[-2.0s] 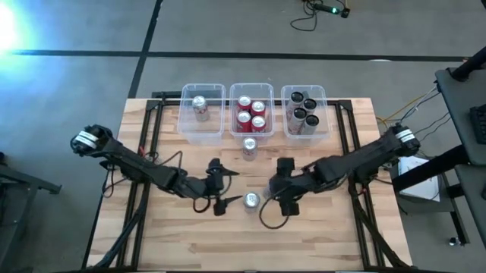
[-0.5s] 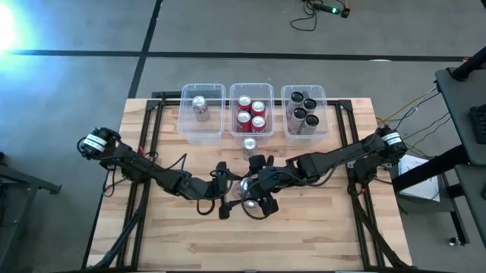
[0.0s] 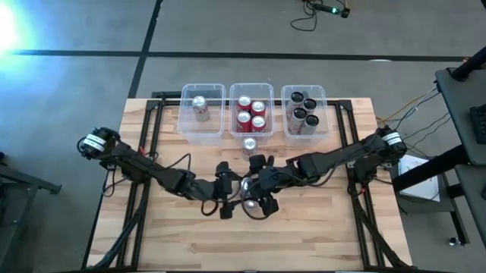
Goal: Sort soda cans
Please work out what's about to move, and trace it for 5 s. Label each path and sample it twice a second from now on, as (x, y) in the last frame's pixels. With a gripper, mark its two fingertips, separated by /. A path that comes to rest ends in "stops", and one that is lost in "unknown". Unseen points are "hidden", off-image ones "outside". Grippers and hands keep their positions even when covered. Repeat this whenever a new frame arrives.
silver soda can: (248, 187) (244, 184) (241, 182) (239, 180) (238, 180) (238, 181) (240, 180) (241, 179) (241, 178) (241, 178) (232, 166)
left gripper: (248, 177)/(249, 199) (247, 176)/(249, 196) (247, 175)/(249, 193) (247, 174)/(249, 192) (247, 174)/(250, 192) (246, 173)/(248, 193) (245, 170)/(247, 192) (244, 169)/(246, 191) (243, 170)/(245, 189) (243, 169)/(244, 188) (234, 158)/(237, 176)
right gripper: (245, 179)/(245, 196) (246, 176)/(246, 195) (247, 173)/(248, 195) (244, 171)/(244, 195) (238, 171)/(239, 195) (240, 172)/(241, 193) (244, 173)/(244, 191) (244, 172)/(244, 190) (245, 172)/(245, 190) (246, 169)/(245, 190) (255, 160)/(254, 183)

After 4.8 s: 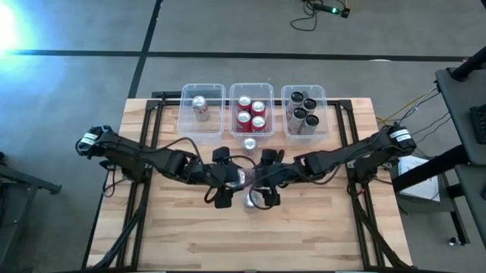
silver soda can: (241, 177) (218, 149) (206, 120) hidden hidden hidden hidden hidden (197, 124) stops
left gripper: (242, 169)/(244, 188) (222, 141)/(226, 158) (209, 113)/(212, 129) (202, 108)/(205, 124) (200, 110)/(204, 127) (198, 113)/(202, 129) (196, 113)/(201, 131) (195, 112)/(200, 133) (197, 103)/(202, 126) (209, 116)/(212, 139) (229, 145)/(228, 168)
right gripper: (247, 167)/(246, 190) (267, 150)/(265, 173) (274, 155)/(271, 175) (276, 157)/(273, 177) (277, 160)/(274, 179) (277, 162)/(274, 181) (277, 162)/(274, 181) (277, 162)/(273, 181) (271, 170)/(270, 189) (271, 175)/(271, 195) (276, 177)/(275, 194)

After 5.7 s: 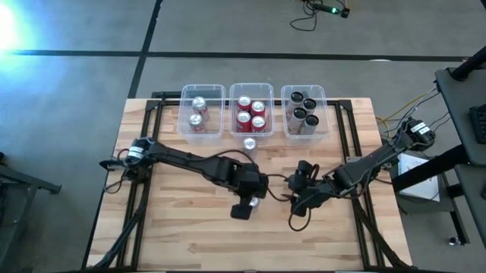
silver soda can: (251, 202) (251, 202) (251, 202) (251, 202) hidden hidden hidden hidden hidden (208, 92) (210, 96)
left gripper: (256, 186)/(251, 209) (256, 188)/(251, 211) (255, 190)/(250, 212) (254, 193)/(250, 212) (253, 193)/(249, 210) (252, 182)/(248, 199) (245, 128)/(242, 146) (231, 106)/(232, 123) (215, 93)/(221, 107) (205, 85)/(215, 99) (206, 89)/(216, 102)
right gripper: (284, 179)/(281, 194) (285, 179)/(282, 194) (286, 180)/(283, 194) (285, 180)/(282, 195) (284, 181)/(281, 195) (284, 181)/(281, 195) (283, 181)/(280, 195) (280, 175)/(278, 189) (278, 168)/(276, 182) (276, 164)/(275, 178) (276, 165)/(275, 178)

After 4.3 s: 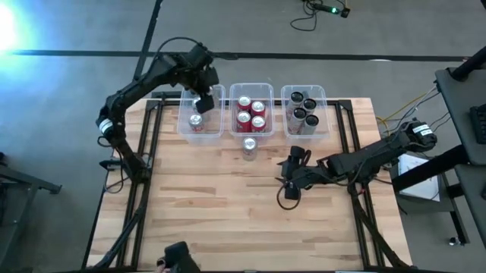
silver soda can: (207, 91) (209, 94) (211, 98) (213, 101) (213, 106) (212, 108) stops
left gripper: (205, 84)/(214, 98) (206, 87)/(215, 101) (207, 91)/(216, 104) (208, 94)/(217, 108) (209, 99)/(218, 113) (208, 98)/(219, 114) (207, 94)/(219, 112) (215, 87)/(225, 107) (230, 132)/(228, 156) (238, 143)/(239, 163) (243, 145)/(243, 164)
right gripper: (276, 164)/(275, 177) (276, 164)/(275, 178) (276, 165)/(274, 178) (276, 165)/(274, 178) (276, 165)/(274, 178) (276, 165)/(274, 178) (277, 164)/(274, 178) (277, 162)/(273, 178) (268, 161)/(264, 175) (262, 149)/(255, 163) (258, 145)/(250, 158)

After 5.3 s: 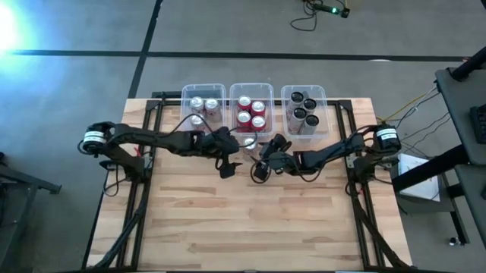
silver soda can: (250, 149) (243, 151) (240, 153) (237, 155) (238, 157) (240, 163) (241, 168) (241, 168) hidden hidden hidden
left gripper: (245, 146)/(243, 164) (235, 149)/(233, 168) (235, 147)/(233, 166) (235, 145)/(232, 164) (240, 145)/(237, 164) (242, 151)/(239, 171) (244, 157)/(241, 176) (240, 153)/(238, 170) (229, 138)/(228, 154) (217, 122)/(218, 139) (213, 115)/(216, 132)
right gripper: (257, 143)/(250, 156) (251, 152)/(245, 167) (248, 155)/(243, 169) (245, 157)/(241, 171) (248, 158)/(245, 173) (251, 159)/(250, 174) (255, 161)/(254, 176) (258, 162)/(256, 177) stops

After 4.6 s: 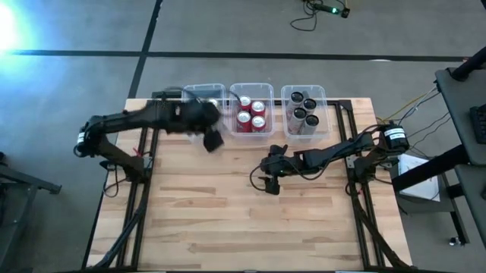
left gripper: (215, 119)/(216, 136) (213, 114)/(216, 131) (211, 109)/(216, 126) (210, 112)/(215, 129) (210, 115)/(215, 131) (209, 115)/(215, 132) (209, 114)/(215, 133) (207, 111)/(213, 132) (205, 115)/(210, 136) (208, 126)/(208, 146) (203, 124)/(202, 144)

